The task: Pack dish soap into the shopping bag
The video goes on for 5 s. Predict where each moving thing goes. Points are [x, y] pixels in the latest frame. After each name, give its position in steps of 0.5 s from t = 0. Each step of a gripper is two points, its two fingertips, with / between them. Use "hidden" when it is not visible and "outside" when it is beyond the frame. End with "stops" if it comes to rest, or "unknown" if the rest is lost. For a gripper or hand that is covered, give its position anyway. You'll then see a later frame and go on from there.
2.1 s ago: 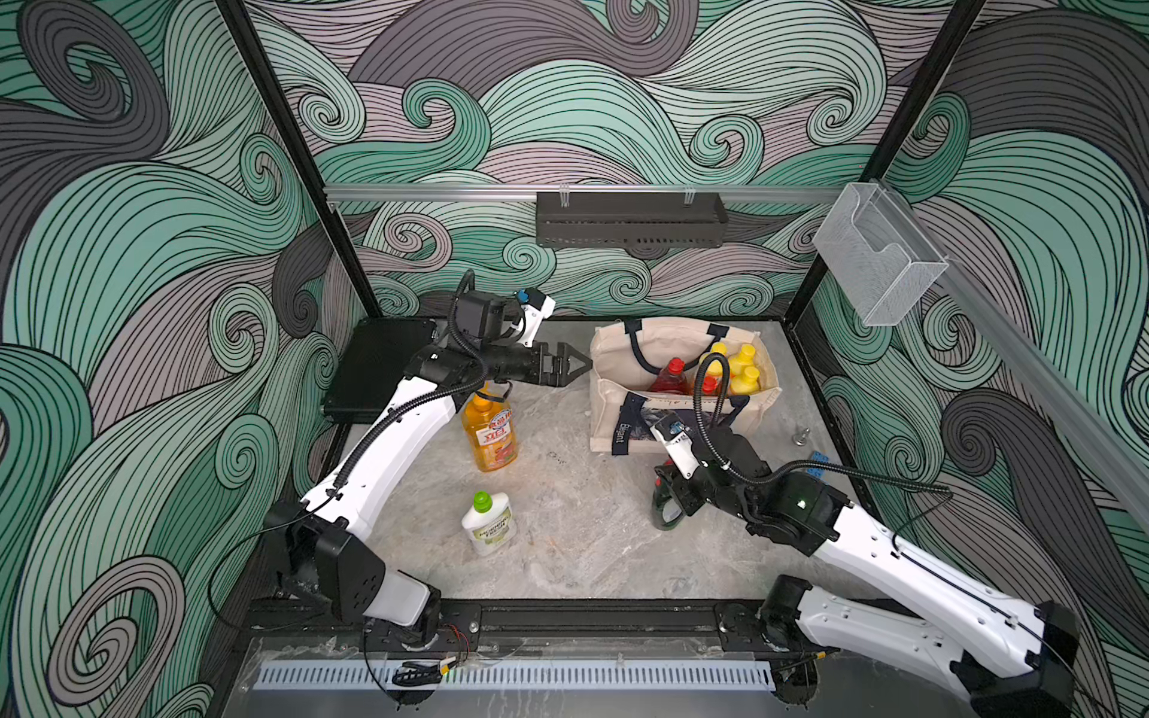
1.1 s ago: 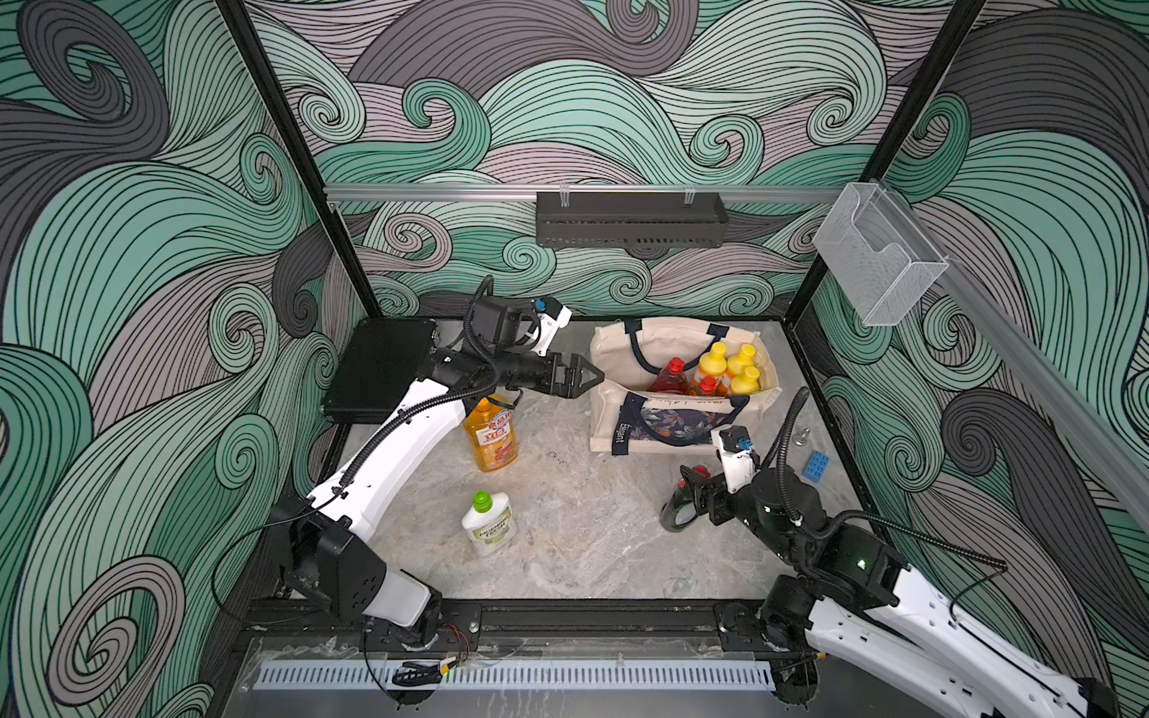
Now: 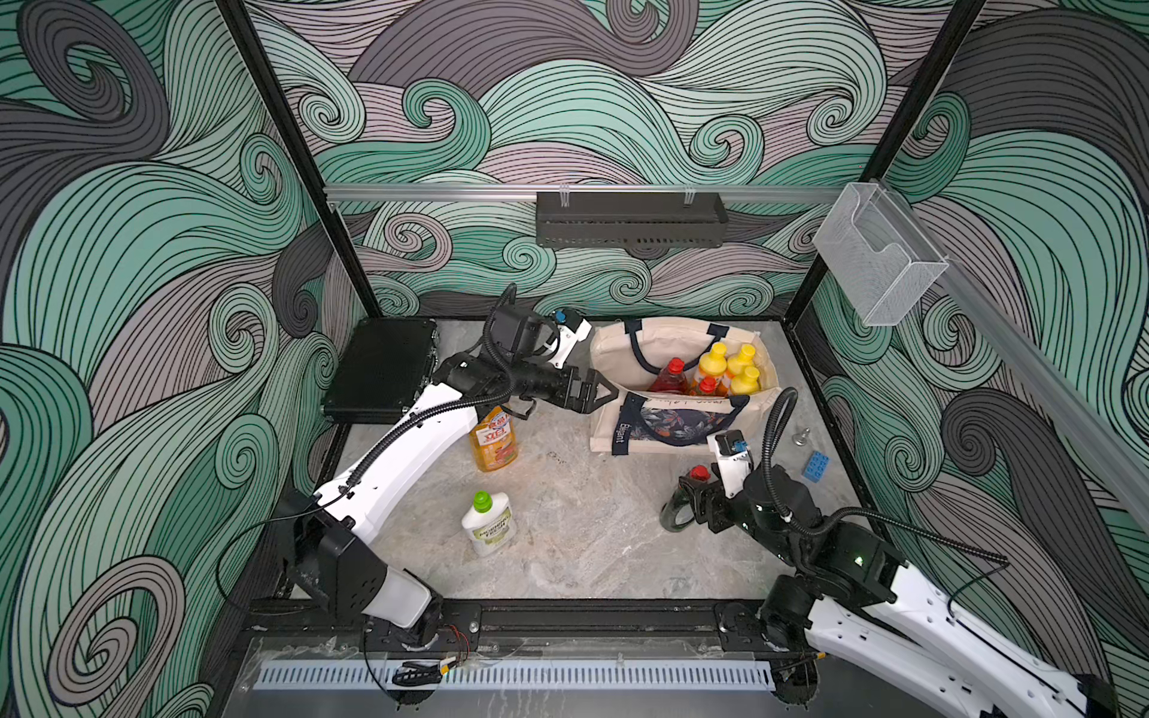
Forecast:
dark green dish soap bottle with red cap: [682, 504] [680, 503] [679, 503] [679, 503] [682, 498] [682, 475] [679, 450] [677, 426] [676, 403] [671, 385] [662, 368]
left gripper: [618, 390]/[618, 395] [618, 390]/[618, 395] [618, 390]/[618, 395] [618, 390]/[618, 395] [619, 390]/[619, 395] [616, 382]/[616, 387] [616, 371]/[616, 376] stops
right gripper: [679, 477]/[693, 490] [676, 473]/[691, 486] [678, 471]/[693, 483] [676, 470]/[692, 481] [677, 467]/[691, 478] [674, 443]/[690, 454] [670, 416]/[686, 426] [668, 388]/[684, 398] [668, 360]/[684, 370] [664, 337]/[680, 347] [655, 322]/[670, 332]

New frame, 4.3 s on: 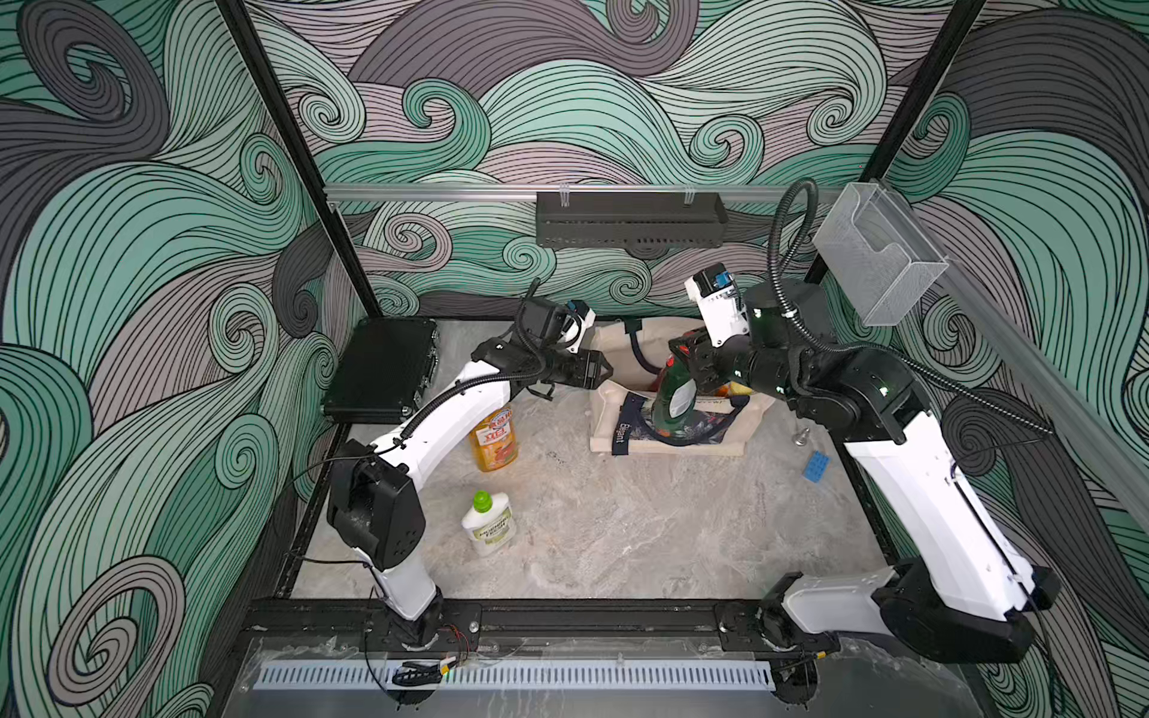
dark green dish soap bottle with red cap: [675, 391] [665, 375] [656, 358] [646, 341] [648, 354] [657, 368] [661, 373] [656, 375] [648, 375] stops
right gripper: [668, 343]/[684, 354] [658, 328]/[674, 338] [649, 313]/[664, 323] [639, 298]/[653, 307] [639, 314]/[653, 323] [648, 330]/[663, 339] [652, 336]/[666, 345] [650, 341]/[665, 350] [645, 344]/[659, 353] stops

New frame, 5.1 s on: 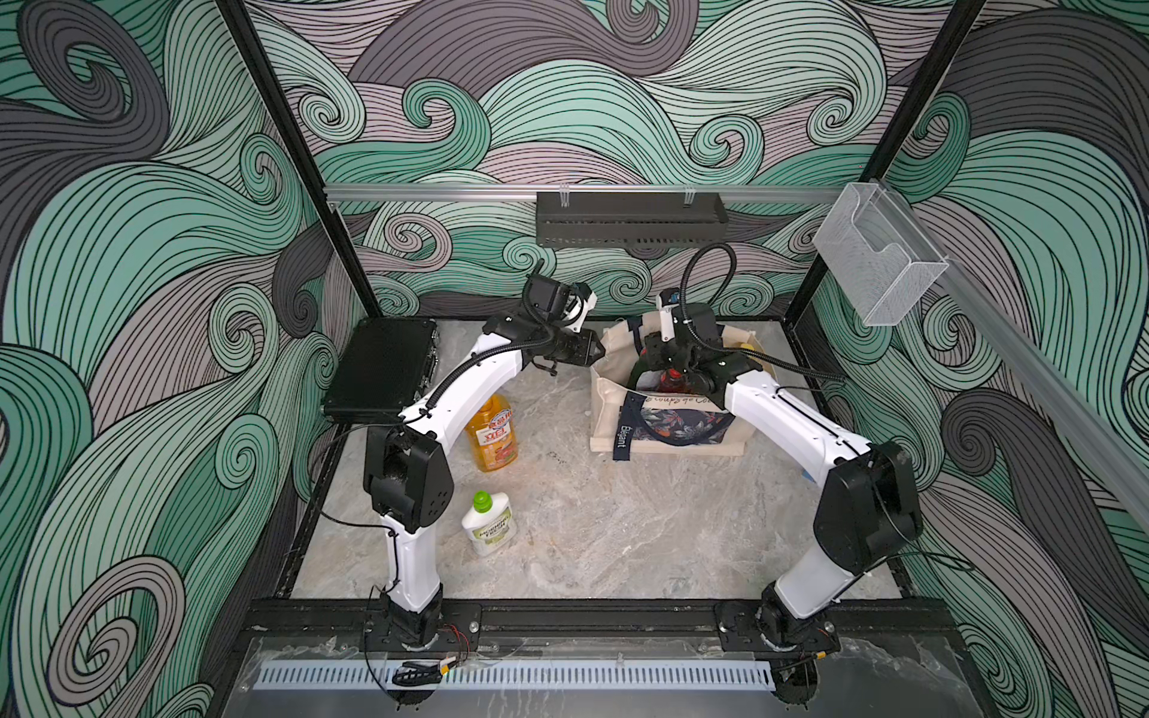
left gripper: [605, 350]/[605, 355] [604, 351]/[604, 357] [604, 352]/[604, 358] [603, 354]/[603, 359] [603, 365]/[603, 370] [614, 382]/[614, 387] [617, 390]/[616, 395] stops
right gripper: [639, 348]/[653, 357] [643, 346]/[656, 357] [646, 345]/[658, 356] [650, 343]/[661, 355] [661, 366]/[672, 381] [667, 404]/[680, 420] [671, 413]/[683, 431] [652, 389]/[664, 404] [637, 384]/[651, 400] [637, 377]/[650, 393] [640, 371]/[652, 387]

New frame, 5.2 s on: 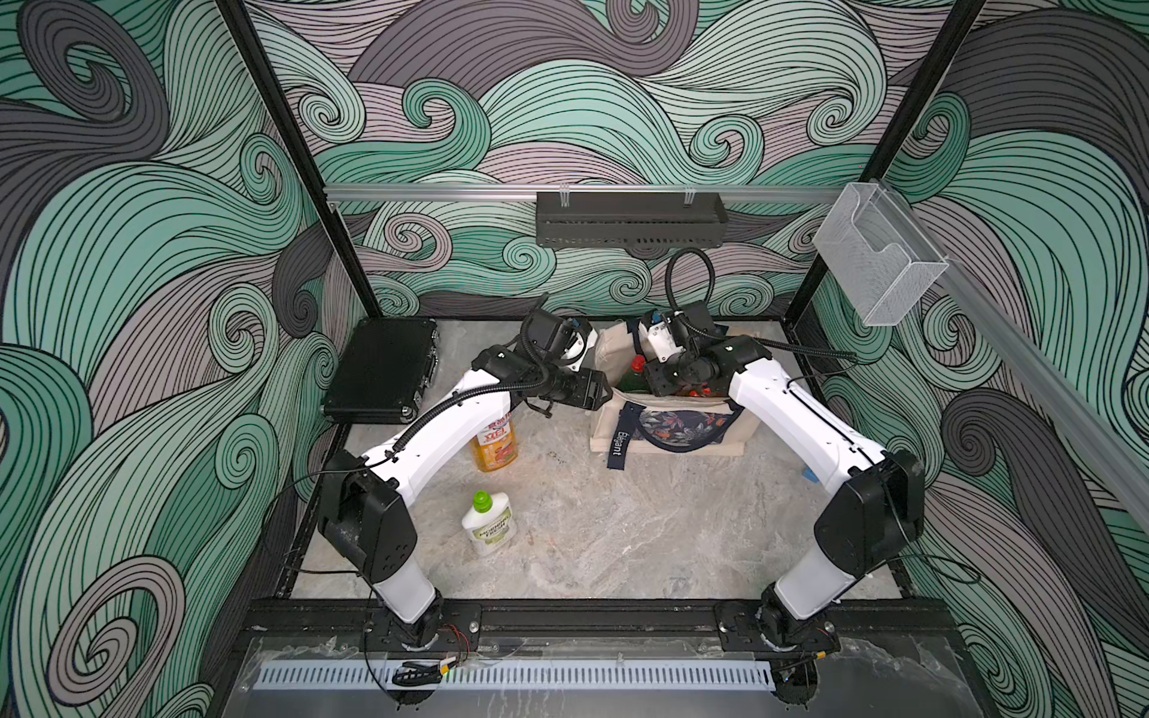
orange pump soap bottle: [490, 427] [490, 427] [490, 427] [490, 427] [490, 427] [490, 427] [490, 427] [497, 428] [512, 429] [541, 401] [551, 364]
left gripper: [612, 391]/[610, 397] [531, 352]/[530, 359] [468, 329]/[466, 338] [451, 343]/[448, 354] [438, 337]/[436, 352] [438, 337]/[436, 352] [438, 337]/[436, 352] [447, 337]/[445, 349] [463, 338]/[461, 343] [487, 339]/[487, 344] [506, 336]/[506, 342]
right gripper: [641, 368]/[653, 384] [595, 381]/[613, 400] [546, 403]/[569, 422] [493, 433]/[519, 448] [468, 421]/[494, 436] [460, 411]/[487, 427] [461, 407]/[488, 424] [469, 408]/[496, 424] [485, 407]/[512, 424] [516, 377]/[541, 395] [529, 336]/[554, 353]

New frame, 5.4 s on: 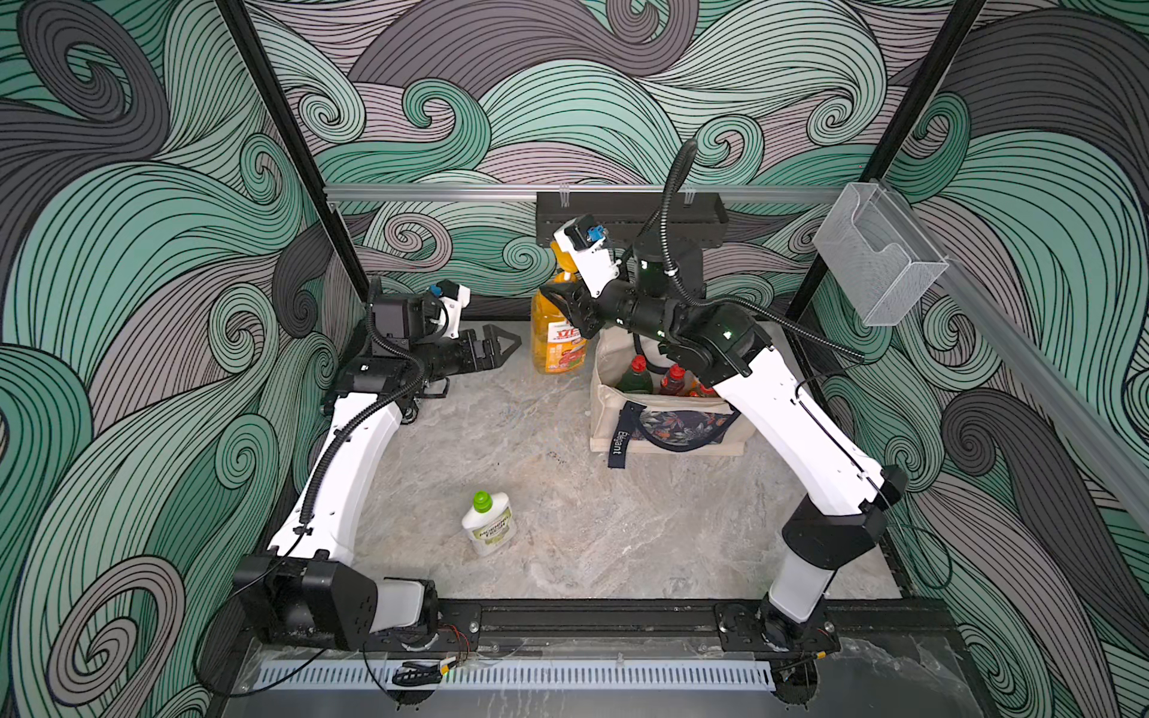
orange pump soap bottle: [558, 318] [601, 302] [631, 304] [626, 316] [617, 323] [617, 330] [618, 338] [621, 356] [621, 368] [622, 375] [622, 379]
left gripper: [521, 339]/[521, 345] [549, 345]/[549, 350] [569, 351]/[569, 356] [586, 357]/[586, 363] [596, 358]/[596, 363] [594, 360]/[594, 365] [590, 361]/[590, 366] [593, 359]/[593, 364] [597, 356]/[597, 361] [606, 366]/[605, 371] [607, 375]/[605, 380]
right gripper: [540, 289]/[567, 309] [582, 267]/[609, 287] [614, 269]/[639, 288] [609, 283]/[634, 300] [601, 290]/[628, 306] [603, 299]/[630, 314] [605, 308]/[631, 323] [607, 333]/[632, 348] [605, 353]/[630, 369] [614, 363]/[634, 379] [615, 369]/[634, 386]

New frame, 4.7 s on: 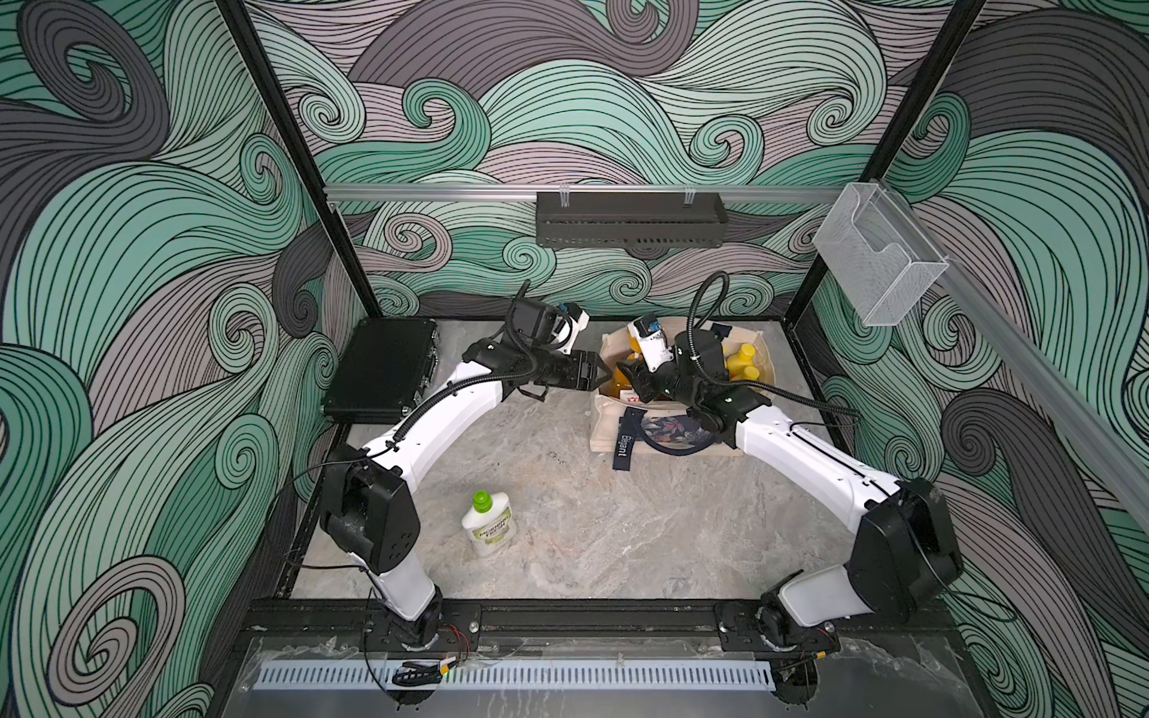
left gripper: [612, 372]/[610, 377] [603, 377]/[601, 382] [602, 377]/[601, 382] [601, 377]/[601, 382] [601, 374]/[601, 379] [601, 371]/[600, 377] [601, 370]/[600, 375] [600, 370]/[600, 375] [600, 365]/[600, 370] [541, 340]/[540, 346] [484, 347]/[481, 355]
right gripper: [618, 366]/[636, 382] [614, 372]/[634, 388] [614, 372]/[635, 388] [614, 371]/[635, 387] [612, 365]/[634, 382] [610, 359]/[633, 376] [614, 357]/[635, 374] [626, 356]/[644, 373] [630, 363]/[649, 381] [602, 427]/[625, 445] [537, 509]/[561, 518]

